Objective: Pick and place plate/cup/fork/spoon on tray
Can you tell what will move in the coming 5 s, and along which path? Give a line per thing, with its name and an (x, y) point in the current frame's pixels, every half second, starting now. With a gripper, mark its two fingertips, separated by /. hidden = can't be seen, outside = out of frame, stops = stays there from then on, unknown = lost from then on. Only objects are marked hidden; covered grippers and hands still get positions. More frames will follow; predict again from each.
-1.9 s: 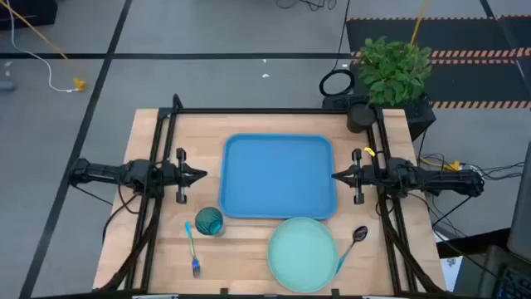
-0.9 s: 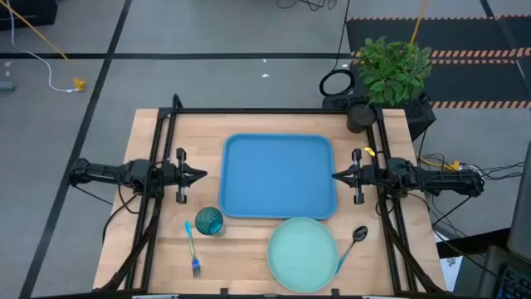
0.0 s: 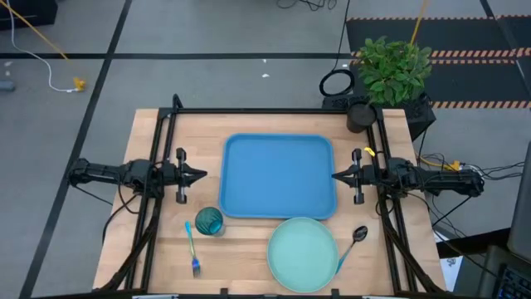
robot's left gripper: (207, 174)/(207, 175) (207, 174)/(207, 175) (207, 174)/(207, 175) (207, 175)/(207, 176) (204, 179)/(204, 179) (214, 193)/(214, 193) (203, 210)/(202, 211) (199, 227)/(198, 229) (205, 230)/(200, 240) (202, 227)/(197, 237) (203, 230)/(200, 235)

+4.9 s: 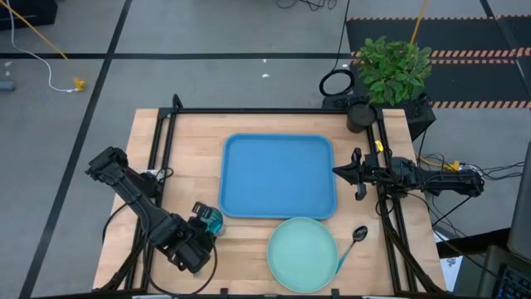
teal translucent cup: (211, 222) (211, 222) (211, 222) (210, 219) (216, 206) (227, 169) (231, 155) (233, 147) (235, 140) stops
robot's left gripper: (203, 230)/(200, 235) (205, 227)/(201, 235) (205, 227)/(201, 235) (204, 229)/(203, 230) (207, 219)/(206, 220) (221, 179)/(220, 179) (229, 141)/(229, 142) (229, 147)/(228, 148) (230, 147)/(229, 147) (230, 141)/(229, 144) (234, 137)/(232, 141)

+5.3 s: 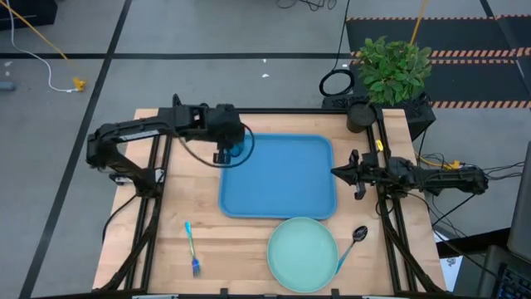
mint green plate: (303, 255) (303, 255) (303, 255) (303, 255) (303, 255) (303, 255) (303, 255) (302, 256) (295, 236) (282, 197) (278, 171)
robot's left gripper: (238, 135)/(237, 140) (246, 171)/(246, 176) (249, 177)/(248, 182) (252, 177)/(252, 182) (253, 186)/(253, 191) (249, 203)/(249, 208) (252, 203)/(251, 209) (251, 204)/(250, 209) (247, 206)/(246, 211) (234, 207)/(233, 212) (222, 192)/(223, 197)
robot's right gripper: (332, 170)/(332, 170) (321, 196)/(321, 196) (324, 251)/(324, 250) (334, 285)/(331, 277) (328, 292)/(324, 282) (327, 292)/(324, 285) (325, 292)/(325, 291) (324, 292)/(323, 292) (311, 271)/(311, 271) (289, 229)/(289, 229) (280, 199)/(280, 199)

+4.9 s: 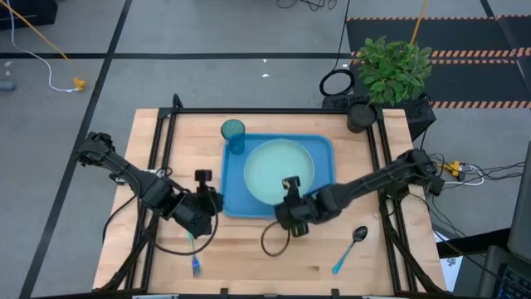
robot's left gripper: (223, 196)/(223, 201) (224, 193)/(224, 198) (224, 193)/(224, 198) (230, 194)/(230, 199) (230, 196)/(230, 201) (216, 216)/(216, 221) (195, 239)/(194, 245) (193, 248)/(187, 255) (195, 253)/(191, 257) stops
robot's right gripper: (281, 203)/(281, 203) (274, 196)/(274, 196) (273, 195)/(273, 195) (271, 195)/(271, 194) (272, 199)/(271, 195) (284, 207)/(284, 203) stops

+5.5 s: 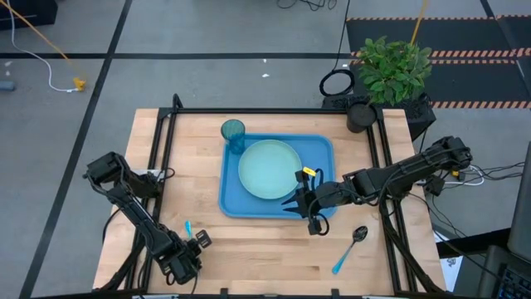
fork with turquoise handle: (192, 250) (192, 249) (205, 249) (229, 228) (246, 201) (257, 193) (265, 188) (272, 186) (280, 188) (278, 193) (278, 192)
robot's left gripper: (199, 252)/(194, 255) (196, 254)/(196, 254) (209, 253)/(208, 254) (235, 231)/(235, 232) (263, 196)/(263, 196) (276, 184)/(276, 184) (280, 182)/(281, 183) (281, 183)/(282, 185) (275, 188)/(276, 195) (264, 188)/(265, 197) (270, 176)/(272, 192)
robot's right gripper: (283, 207)/(282, 203) (283, 207)/(282, 203) (283, 207)/(282, 203) (278, 201)/(278, 197) (278, 180)/(280, 176) (272, 186)/(273, 181) (270, 187)/(273, 175) (271, 183)/(272, 182) (272, 188)/(272, 188) (276, 195)/(276, 195) (278, 196)/(278, 196)

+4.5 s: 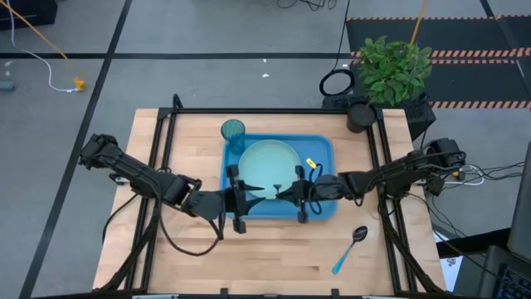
fork with turquoise handle: (278, 193) (278, 192) (278, 191) (275, 183) (274, 176) (280, 174) (280, 173) (281, 172) (283, 169) (284, 167) (291, 162)
robot's left gripper: (264, 188)/(265, 197) (270, 176)/(272, 192) (277, 179)/(278, 186) (271, 175)/(271, 176) (271, 165)/(271, 165) (277, 167)/(278, 167) (277, 166)/(277, 167) (276, 165)/(276, 165) (276, 162)/(277, 162) (270, 159)/(274, 169) (247, 161)/(252, 174)
robot's right gripper: (276, 195)/(276, 195) (278, 196)/(278, 196) (278, 196)/(278, 196) (276, 187)/(277, 184) (283, 175)/(287, 169) (278, 175)/(282, 170) (282, 170)/(282, 170) (282, 170)/(286, 166) (285, 167)/(286, 167) stops

